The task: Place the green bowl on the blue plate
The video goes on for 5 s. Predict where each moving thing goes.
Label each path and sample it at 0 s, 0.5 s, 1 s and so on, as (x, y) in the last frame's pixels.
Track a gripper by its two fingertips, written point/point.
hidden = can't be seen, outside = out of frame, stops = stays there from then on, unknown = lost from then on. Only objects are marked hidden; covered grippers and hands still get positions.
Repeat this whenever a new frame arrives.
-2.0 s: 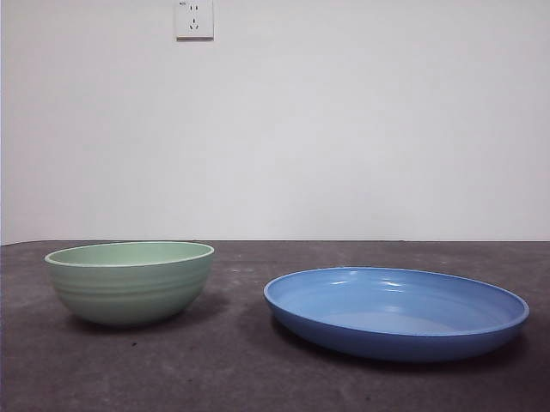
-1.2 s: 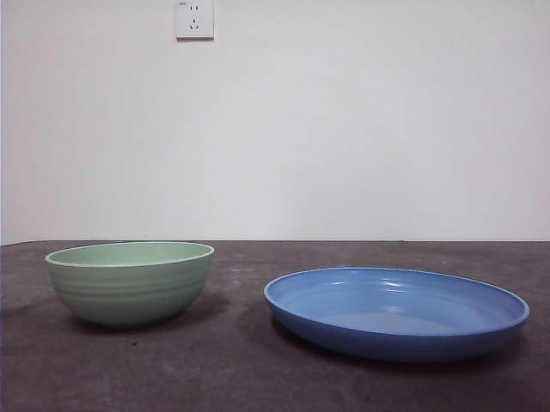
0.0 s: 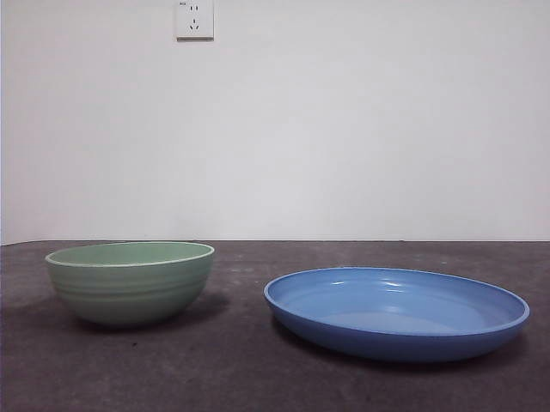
green bowl: (130, 283) (130, 283) (130, 283) (130, 283) (130, 283) (130, 283) (130, 283) (129, 274) (153, 246) (251, 241) (333, 260)
left gripper: outside outside (45, 34)/(99, 0) (22, 87)/(96, 13) (13, 190)/(100, 154) (40, 262)/(124, 234) (45, 286)/(114, 264) (62, 270)/(80, 269) (81, 240)/(98, 234) (179, 230)/(194, 224) (257, 242)/(271, 239)

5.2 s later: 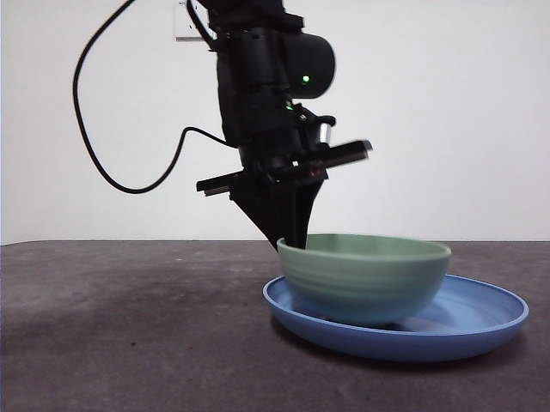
green bowl: (364, 279) (374, 282) (377, 283) stops
left gripper: (284, 257)/(298, 255) (295, 262)/(309, 258) (285, 230)/(330, 220) (256, 176)/(336, 153) (145, 62)/(227, 16) (46, 33)/(113, 0) outside outside outside outside outside
right gripper: outside outside outside outside outside outside outside outside outside (485, 113)/(546, 161) (470, 212)/(529, 257)

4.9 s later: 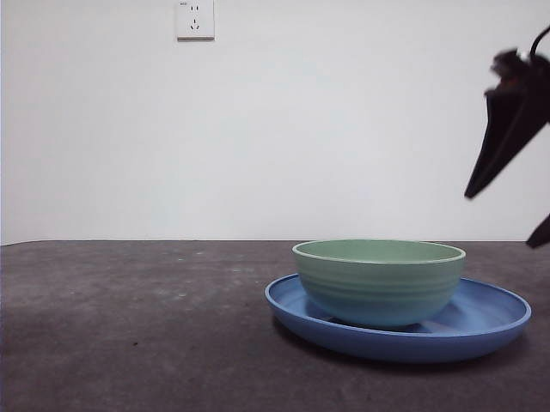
green bowl: (379, 284) (379, 284) (379, 284) (352, 248) (295, 243) (231, 283) (227, 285) stops
blue plate: (398, 316) (398, 316) (398, 316) (369, 278) (308, 273) (238, 315) (234, 318) stops
right gripper: (467, 197)/(529, 245) (477, 271)/(527, 304) (486, 303)/(519, 312) (461, 275)/(478, 273) (402, 267)/(417, 267) (341, 303)/(358, 306) (357, 209)/(404, 235) (399, 64)/(474, 109) outside outside outside

